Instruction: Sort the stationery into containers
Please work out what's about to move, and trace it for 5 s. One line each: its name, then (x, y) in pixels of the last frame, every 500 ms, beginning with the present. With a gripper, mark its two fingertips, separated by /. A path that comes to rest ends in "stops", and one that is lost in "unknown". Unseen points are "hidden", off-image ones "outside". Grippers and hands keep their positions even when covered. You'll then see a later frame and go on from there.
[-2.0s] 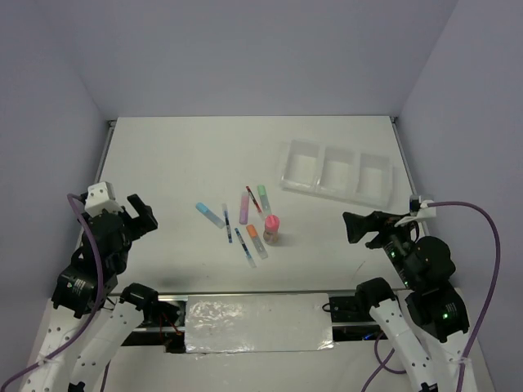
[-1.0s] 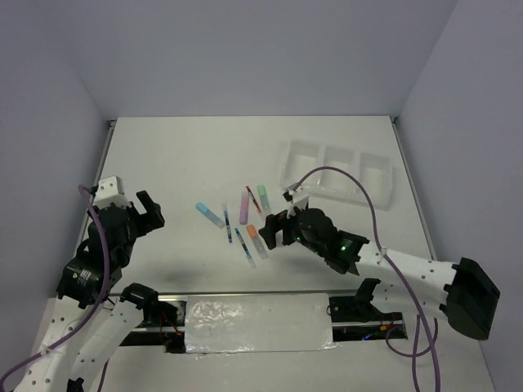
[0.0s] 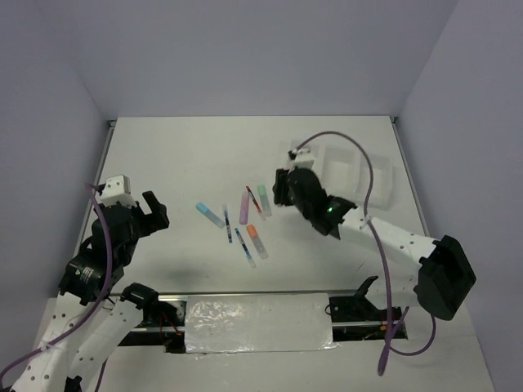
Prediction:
green highlighter: (264, 200) (264, 200) (264, 200) (264, 200) (264, 200) (264, 200) (265, 200) (270, 198) (321, 169) (338, 169) (344, 174)
robot's right gripper: (275, 188)/(288, 186) (291, 159)/(303, 160) (293, 159)/(305, 159) (290, 159)/(314, 160) (262, 178)/(276, 174) (256, 197)/(266, 194) (263, 198)/(269, 196) (266, 204)/(271, 202) (325, 161)/(331, 162) (325, 157)/(348, 162) (253, 195)/(269, 191)

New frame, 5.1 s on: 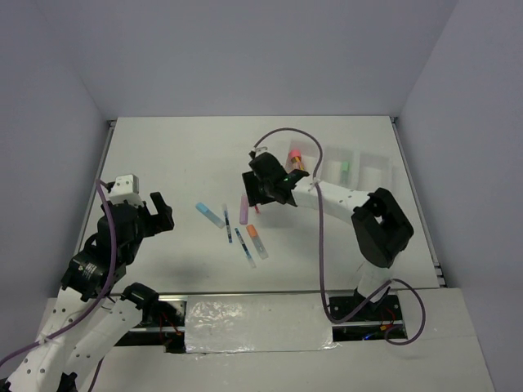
orange highlighter: (257, 242) (258, 242) (269, 232) (304, 193) (337, 159) hidden hidden (328, 172) stops
purple highlighter: (244, 208) hidden (244, 208) (244, 208) (244, 208) (244, 208) (244, 208) (244, 208) (242, 208) (274, 189) (335, 167)
robot's right gripper: (250, 200)/(265, 196) (248, 239)/(261, 233) (258, 240)/(263, 238) (310, 180)/(316, 181) (331, 154)/(350, 157) (259, 183)/(279, 179) (237, 200)/(252, 197) (239, 206)/(250, 204) (236, 210)/(241, 209) (273, 164)/(278, 164) (337, 159)/(352, 163)

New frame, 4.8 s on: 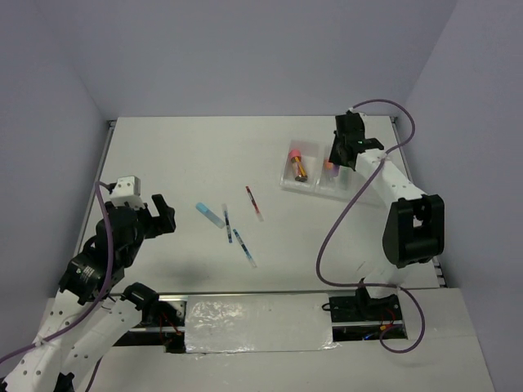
purple highlighter: (336, 163) (333, 174) stops
blue highlighter: (210, 216) (210, 216) (210, 216) (210, 216) (210, 216) (210, 216) (205, 221) (214, 222) (313, 172) (335, 171) (337, 175)
robot's right gripper: (336, 159)/(341, 160) (299, 158)/(321, 159) (205, 201)/(221, 191) (198, 221)/(208, 211) (197, 222)/(205, 213) (198, 219)/(208, 209) (204, 221)/(211, 214) (207, 222)/(211, 220) (322, 153)/(326, 154) (328, 164)/(345, 168) (254, 190)/(266, 187)

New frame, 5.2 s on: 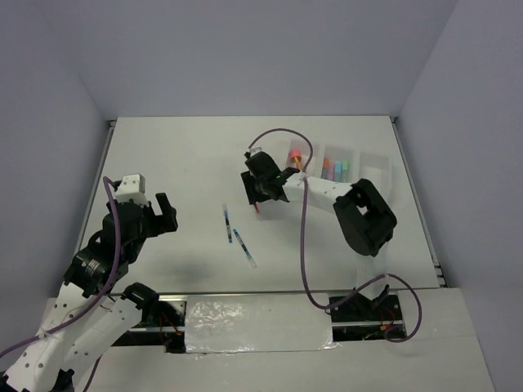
red pen: (254, 203) (262, 200) (302, 183) (373, 172) (372, 173) (367, 179) (367, 179) (367, 179) (367, 179) hidden (367, 179)
blue pen: (244, 248) (244, 248) (244, 248) (244, 248) (244, 248) (244, 248) (244, 248) (244, 248) (253, 241) (347, 176) (368, 167)
robot's left gripper: (143, 213)/(174, 209) (144, 213)/(174, 209) (143, 213)/(174, 209) (147, 213)/(177, 211) (149, 213)/(180, 212) (151, 213)/(181, 212) (151, 213)/(181, 212) (151, 213)/(181, 212) (151, 213)/(181, 212) (163, 213)/(192, 213) (201, 205)/(228, 205)
robot's right gripper: (250, 198)/(261, 195) (251, 202)/(254, 200) (291, 187)/(291, 187) (379, 167)/(379, 167) (368, 159)/(380, 165) (257, 209)/(269, 204) (249, 242)/(259, 236) (240, 245)/(250, 239) (242, 244)/(242, 244) (350, 167)/(350, 167) (377, 150)/(377, 150)

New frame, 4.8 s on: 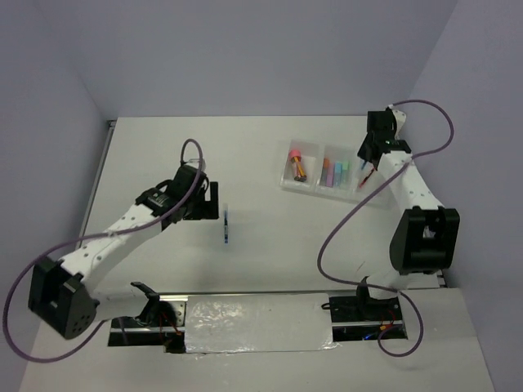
blue pen: (365, 162) (370, 173) hidden hidden (373, 179) (373, 179) hidden (373, 179) stops
dark blue pen: (226, 224) (226, 224) (226, 223) (229, 221) (237, 221) (240, 222) (325, 188) (368, 169) (366, 180) stops
robot's left gripper: (187, 212)/(215, 211) (210, 206)/(236, 206) (215, 213)/(235, 213) (226, 220)/(226, 220) (237, 207)/(237, 207) (239, 209)/(241, 209) (195, 191)/(217, 181) (148, 210)/(179, 205) (136, 218)/(168, 212) (114, 196)/(150, 186) (100, 208)/(134, 196)
robot's right gripper: (371, 155)/(371, 155) (366, 157)/(382, 163) (334, 146)/(353, 149) (292, 203)/(314, 201) (252, 236)/(261, 227) (234, 224)/(235, 222) (316, 180)/(316, 181) (379, 160)/(379, 160) (365, 148)/(389, 159) (369, 173)/(401, 175) (377, 205)/(410, 208)

